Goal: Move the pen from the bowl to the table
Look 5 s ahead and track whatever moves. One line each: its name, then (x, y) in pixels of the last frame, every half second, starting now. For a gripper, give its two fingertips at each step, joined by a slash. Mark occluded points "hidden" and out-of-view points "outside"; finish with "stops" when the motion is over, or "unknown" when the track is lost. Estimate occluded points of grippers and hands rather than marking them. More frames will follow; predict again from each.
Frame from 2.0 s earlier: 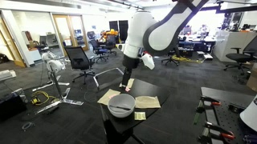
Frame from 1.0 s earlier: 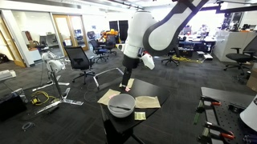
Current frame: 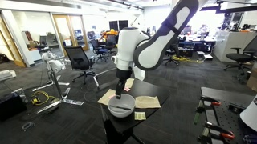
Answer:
black pen: (120, 108) (120, 108) (120, 108) (120, 108) (120, 108) (120, 108) (120, 108) (120, 107) (118, 103) (118, 92) (123, 81)
gripper: (122, 88)/(119, 98) (125, 91)/(121, 101) (126, 95)/(122, 104) (123, 96)/(119, 105) (122, 99)/(117, 108) (121, 101)/(116, 110) (120, 105)/(118, 111) (119, 108)/(119, 109) (116, 104)/(115, 105) (114, 92)/(114, 93) (121, 78)/(120, 79)

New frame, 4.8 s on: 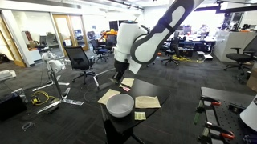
black pen: (120, 83) (128, 78) (135, 74) (140, 72) (142, 75) (144, 77) (145, 80) (144, 84) (143, 88) (142, 90) (142, 90)
gripper: (117, 83)/(117, 84) (128, 72)/(127, 73) (136, 69)/(135, 70) (138, 73)/(138, 73) (140, 75)/(140, 75) (143, 77)/(142, 77) (144, 79)/(143, 80) (143, 84)/(143, 84) (142, 85)/(142, 86) (141, 83)/(138, 86) (137, 71)/(131, 76)

